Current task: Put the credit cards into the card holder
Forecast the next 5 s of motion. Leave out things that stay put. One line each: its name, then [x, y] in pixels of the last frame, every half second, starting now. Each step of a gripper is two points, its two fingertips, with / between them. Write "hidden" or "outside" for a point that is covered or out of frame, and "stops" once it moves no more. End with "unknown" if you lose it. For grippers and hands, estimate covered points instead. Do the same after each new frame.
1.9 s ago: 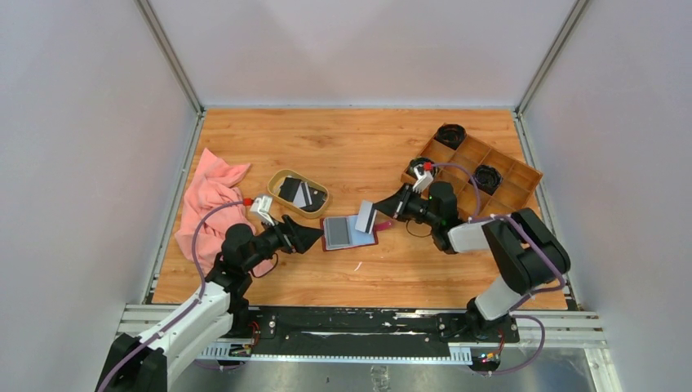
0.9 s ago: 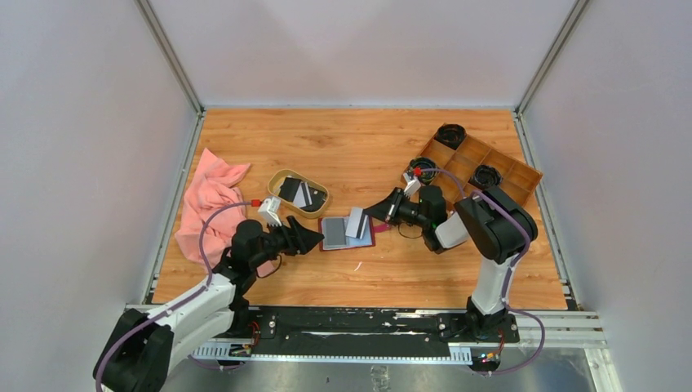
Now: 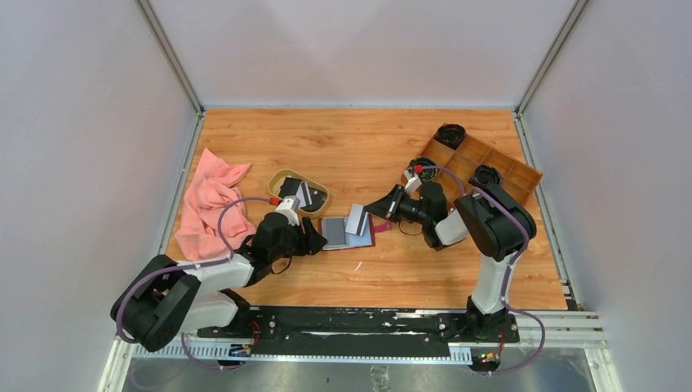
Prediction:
grey credit card with black stripe: [357, 219] [357, 220] [357, 222] [356, 224] [356, 221] [356, 222] [355, 221] [354, 222] [354, 225] [350, 229] [348, 231]
robot's right gripper: [365, 207]/[365, 207] [364, 210]/[364, 210] [364, 207]/[364, 207] [364, 212]/[364, 212] [364, 208]/[364, 208] [363, 211]/[363, 211] [363, 208]/[363, 208] [362, 210]/[362, 210] [362, 212]/[362, 212] [357, 217]/[357, 217] [356, 221]/[356, 221]

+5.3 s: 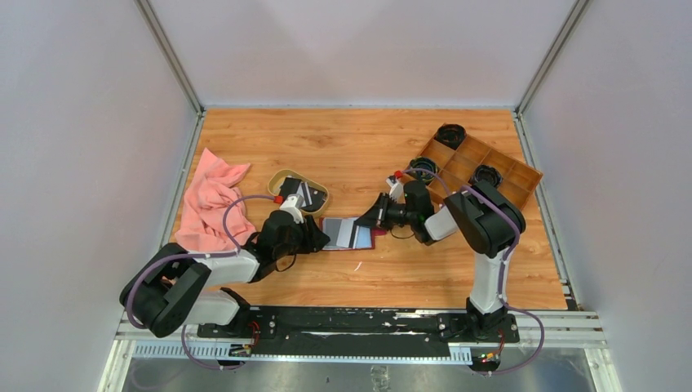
robot's right gripper: [355, 222]/[355, 222] [348, 225]/[348, 225] [341, 223]/[347, 225] [339, 221]/[350, 219] [347, 221]/[356, 215] [356, 222]/[356, 222] [356, 227]/[356, 227] [350, 232]/[350, 232] [347, 231]/[347, 231] [352, 227]/[352, 227] [350, 232]/[350, 232]

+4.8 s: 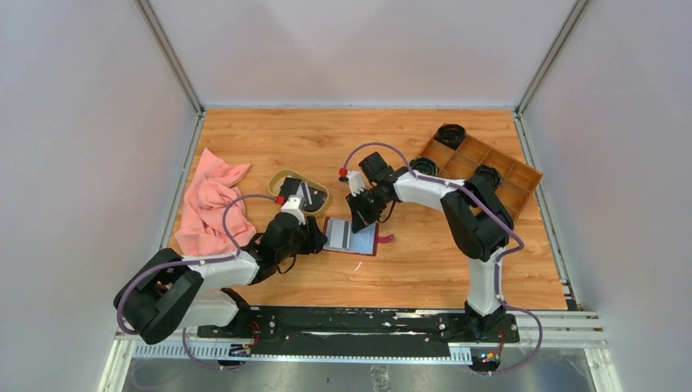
robot's left gripper: [313, 237]/[326, 237] [317, 235]/[329, 235] [313, 236]/[327, 238] [320, 235]/[333, 238] [338, 233]/[348, 236] [352, 238]/[353, 238] [348, 237]/[348, 237] [343, 230]/[346, 231] [337, 206]/[363, 212] [343, 177]/[356, 175] [333, 165]/[340, 157]
robot's right gripper: [353, 231]/[353, 231] [346, 234]/[346, 234] [348, 234]/[349, 233] [354, 248]/[355, 247] [362, 239]/[363, 238] [362, 238]/[363, 238] [363, 238]/[363, 238] [362, 239]/[362, 238] [367, 221]/[367, 219] [403, 201]/[404, 197] [406, 201]/[408, 197]

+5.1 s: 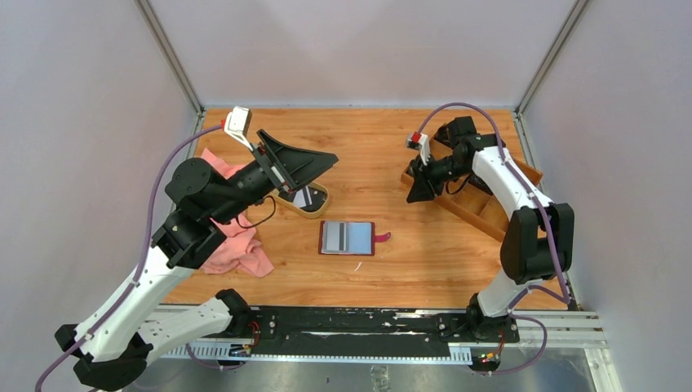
robot's left gripper: [331, 161]/[335, 154] [331, 158]/[329, 152] [325, 153]/[322, 154] [300, 144]/[333, 155] [285, 158]/[315, 168] [281, 175]/[305, 183] [279, 178]/[302, 186] [280, 182]/[303, 189] stops
robot's right gripper: [407, 200]/[409, 197] [410, 199]/[412, 195] [411, 196]/[413, 192] [418, 180]/[432, 160] [416, 192]/[428, 174] [413, 194]/[424, 177] stops

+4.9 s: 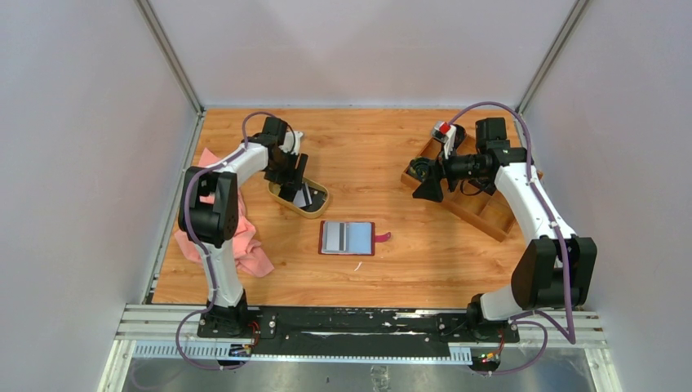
robot's left gripper: [283, 184]/[301, 188] [289, 184]/[301, 187] [290, 186]/[300, 188] [290, 188]/[308, 190] [292, 186]/[311, 190] [295, 188]/[314, 191] [290, 193]/[313, 194] [291, 194]/[316, 196] [294, 192]/[315, 193] [297, 192]/[313, 193] [300, 196]/[320, 195]

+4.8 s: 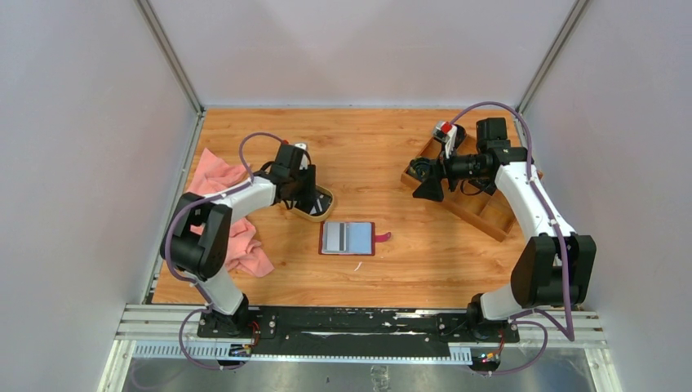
robot's left gripper: [299, 195]/[315, 195] [299, 197]/[320, 197] [309, 199]/[327, 199] [312, 200]/[331, 199] [310, 199]/[331, 200] [306, 199]/[334, 201] [306, 199]/[334, 201] [312, 198]/[332, 200] [312, 198]/[330, 199] [308, 199]/[326, 200] [301, 191]/[330, 193]

